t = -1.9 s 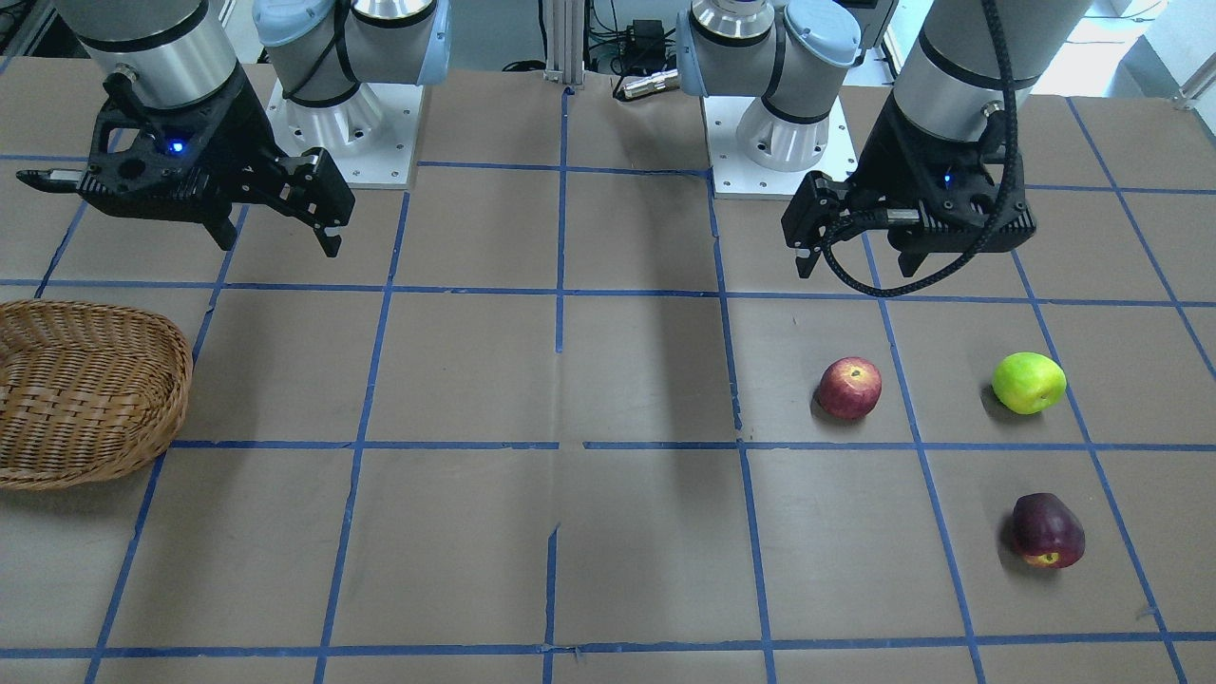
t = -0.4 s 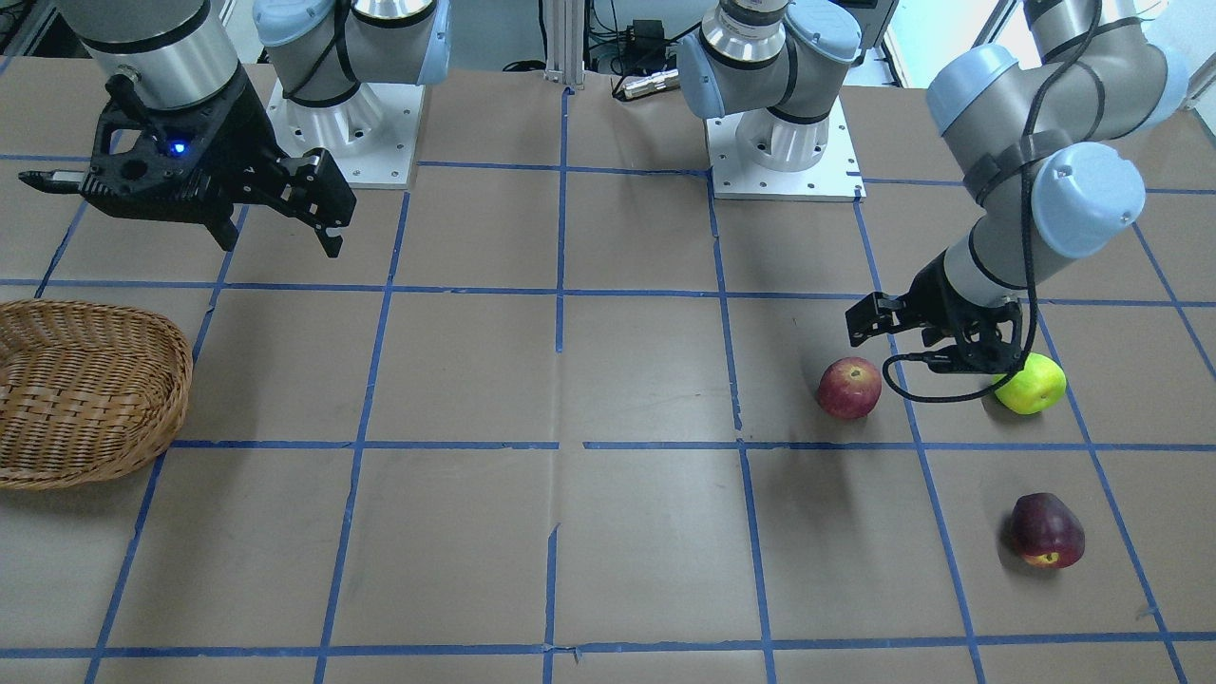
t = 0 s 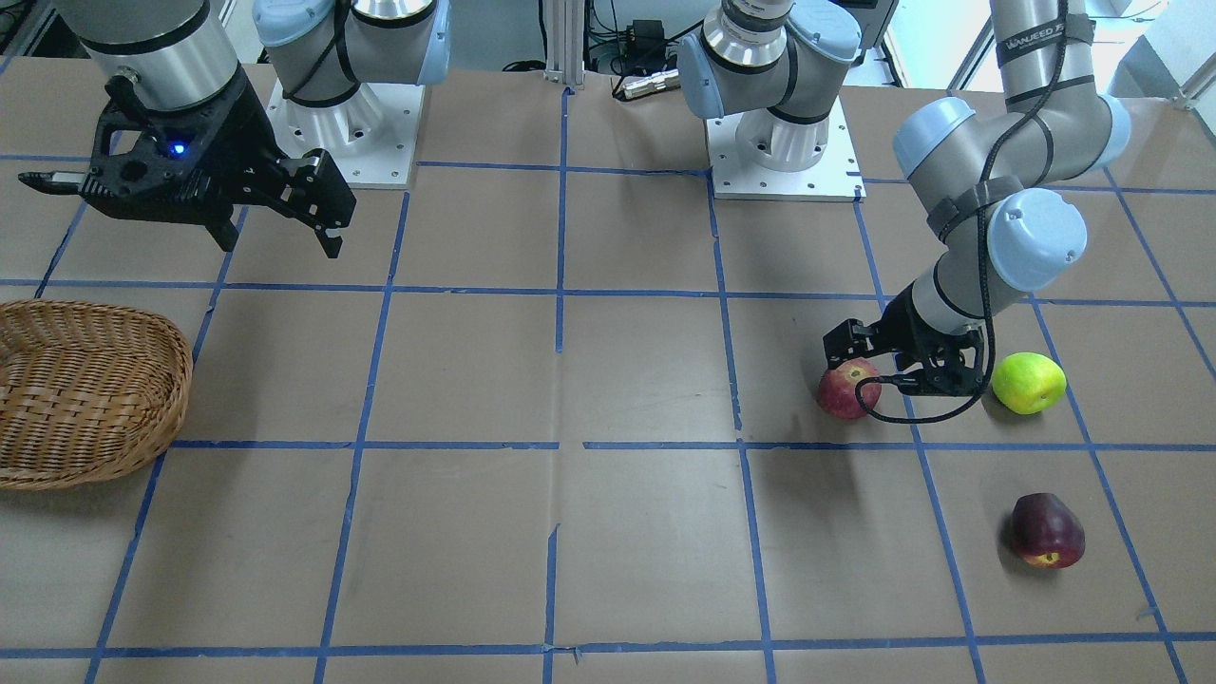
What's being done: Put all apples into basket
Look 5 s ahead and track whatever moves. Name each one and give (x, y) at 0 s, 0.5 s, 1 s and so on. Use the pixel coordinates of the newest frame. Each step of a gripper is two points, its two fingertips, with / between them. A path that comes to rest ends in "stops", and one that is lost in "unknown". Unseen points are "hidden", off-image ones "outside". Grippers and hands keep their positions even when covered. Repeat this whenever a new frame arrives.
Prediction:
red apple: (849, 388) (849, 388) (824, 390) (733, 397) (641, 405) (593, 420) (559, 431) (559, 431) hidden hidden hidden
robot's left gripper: (893, 364)/(831, 363) (883, 380)/(822, 376) (868, 388)/(817, 385) (837, 398)/(787, 396) (662, 399)/(609, 396) (598, 414)/(544, 411) (600, 440)/(532, 438) (793, 444)/(718, 438) (1019, 379)/(950, 386) (1067, 372)/(1001, 380) (1064, 387)/(1002, 395)
robot's right gripper: (334, 252)/(239, 246) (334, 251)/(239, 245) (334, 251)/(239, 245) (334, 252)/(240, 246) (334, 252)/(240, 246) (334, 252)/(240, 246) (334, 261)/(239, 255) (422, 329)/(331, 328) (561, 418)/(484, 411) (590, 446)/(521, 441) (587, 449)/(526, 446)

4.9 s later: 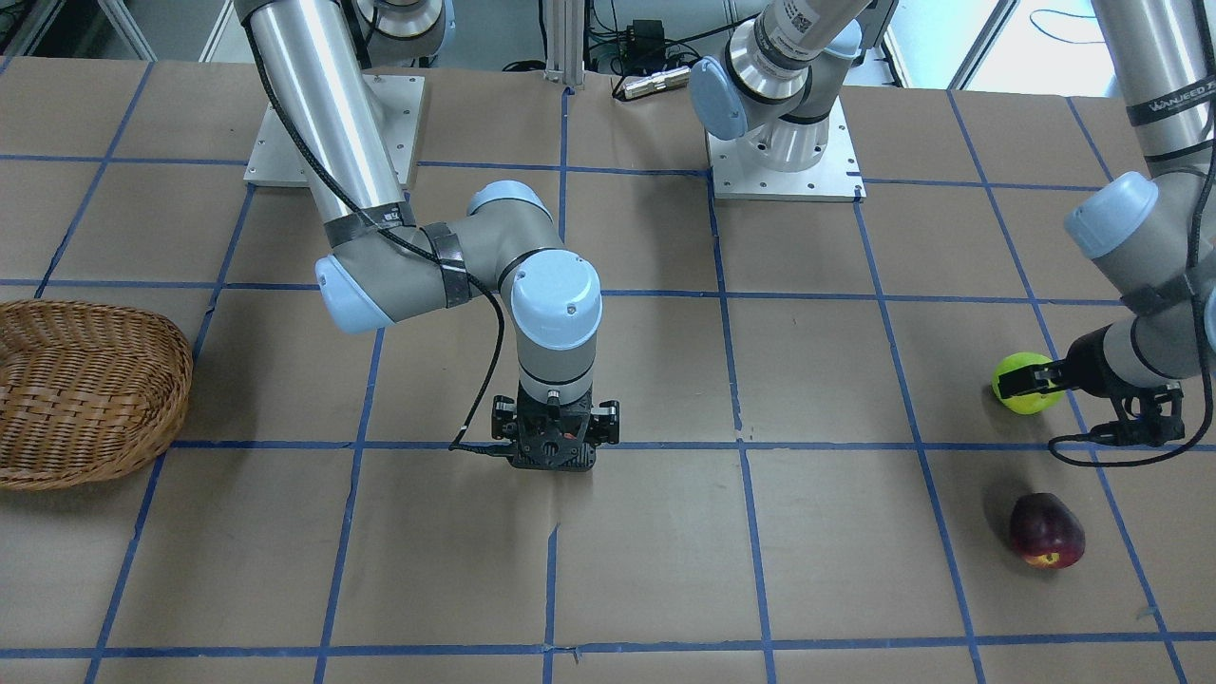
red apple: hidden hidden hidden (77, 417) (53, 425) (29, 434) stops
green apple: (1028, 382) (1027, 381) (1025, 379) (1009, 382) (883, 417) (758, 452) (657, 457) (572, 457) (575, 463) stops
robot's left gripper: (1065, 384)/(1002, 391) (1064, 387)/(1003, 395) (1063, 377)/(1006, 387) (1043, 372)/(990, 380) (1008, 405)/(950, 406) (802, 443)/(740, 443) (641, 438)/(578, 442) (605, 437)/(539, 443) (712, 456)/(640, 457) (946, 478)/(873, 472) (1072, 508)/(995, 483)
robot's right gripper: (589, 449)/(524, 446) (568, 453)/(512, 451) (362, 458)/(296, 460) (103, 418)/(30, 433) outside outside (83, 378)/outside (286, 405)/(206, 416) (401, 431)/(325, 435) (514, 439)/(440, 441) (605, 451)/(534, 453)

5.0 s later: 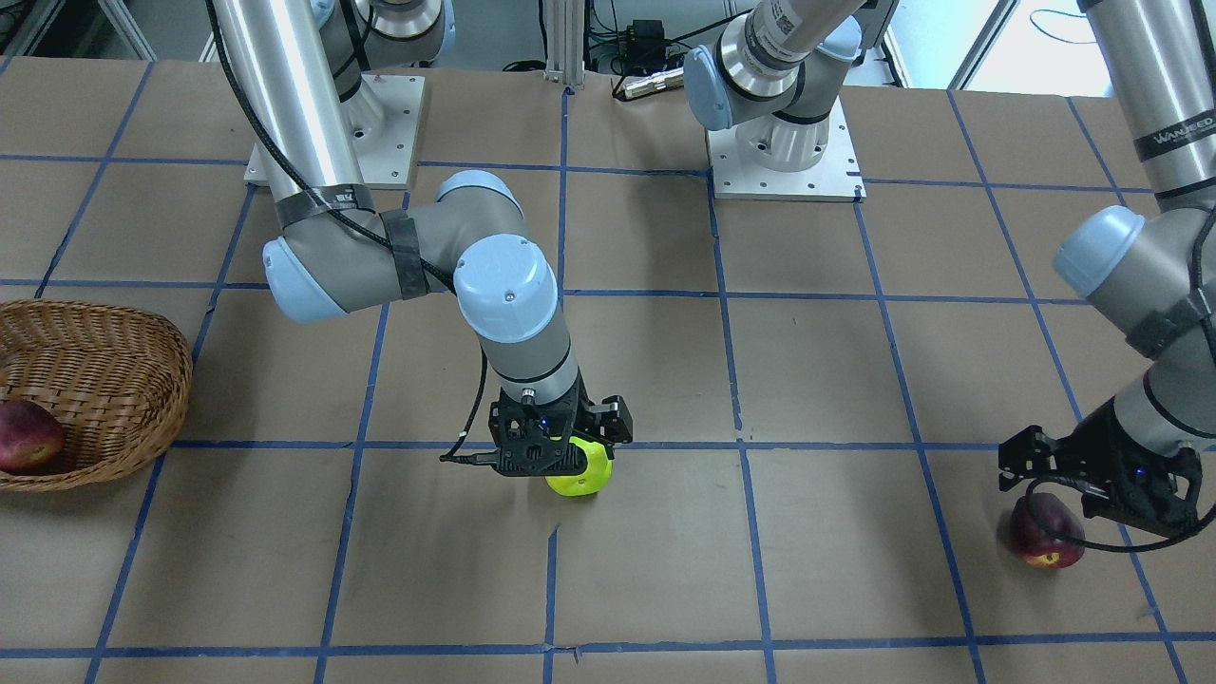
green apple: (578, 469) (578, 469) (476, 453) (296, 424) (115, 395) (69, 392) (84, 400) stops
dark purple apple: (1045, 530) (1045, 530) (1012, 524) (953, 513) (894, 501) (765, 480) (602, 455) (549, 447) stops
robot's left gripper: (1077, 509)/(999, 485) (1106, 530)/(1030, 505) (1080, 544)/(1010, 520) (1071, 545)/(1010, 525) (975, 515)/(915, 501) (726, 460)/(665, 463) (589, 438)/(531, 450) (600, 435)/(532, 451) (726, 421)/(649, 433) (874, 322)/(787, 323) (882, 263)/(788, 260)
robot's right gripper: (607, 451)/(536, 453) (613, 464)/(544, 467) (585, 460)/(519, 463) (340, 435)/(259, 443) (115, 391)/(33, 406) (108, 376)/(25, 393) (204, 380)/(119, 392) (363, 411)/(285, 415) (458, 415)/(386, 425) (561, 425)/(492, 440) (588, 437)/(523, 455)

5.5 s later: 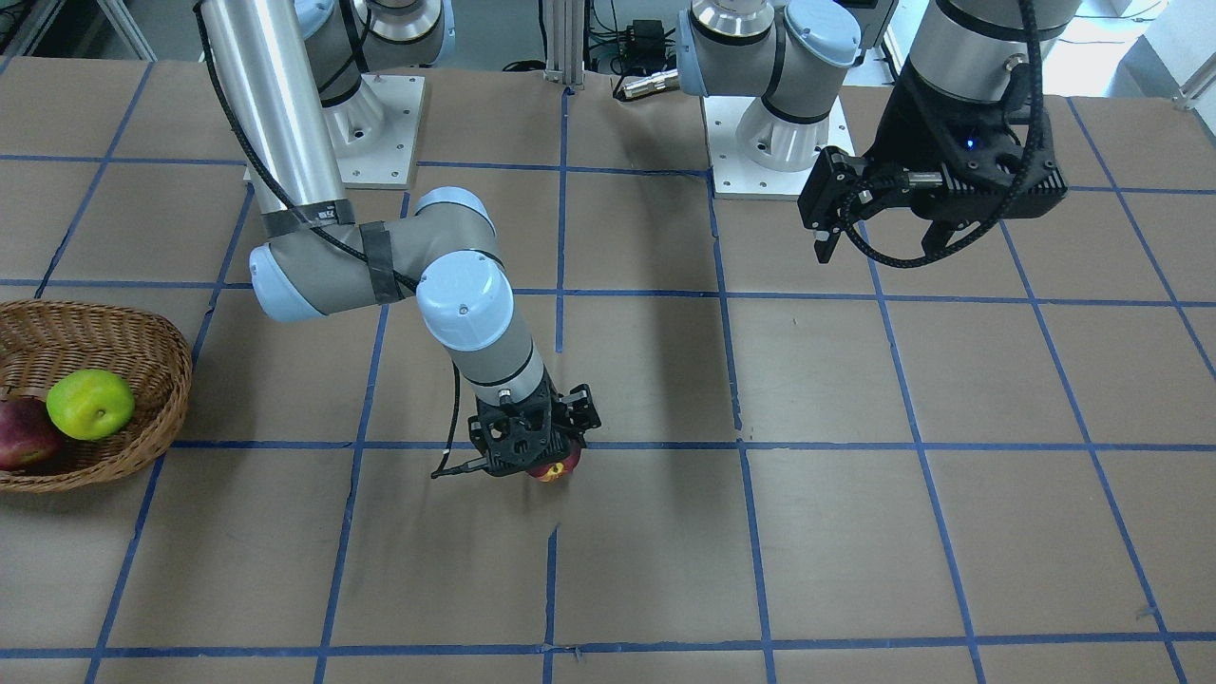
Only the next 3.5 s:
dark purple apple: (549, 447) (304, 440) (112, 428) (62, 402) (13, 377) (26, 371) (40, 366) (53, 361)
robot's left gripper: (920, 255)/(822, 257) (933, 258)/(834, 259) (942, 256)/(842, 257) (945, 255)/(845, 256) (947, 253)/(847, 255) (948, 253)/(847, 255) (948, 251)/(847, 253) (945, 239)/(844, 240)
robot's right gripper: (579, 441)/(523, 457) (405, 436)/(339, 447) (109, 415)/(25, 430) outside (9, 374)/outside (30, 330)/outside (146, 286)/(50, 304) (283, 270)/(185, 271)

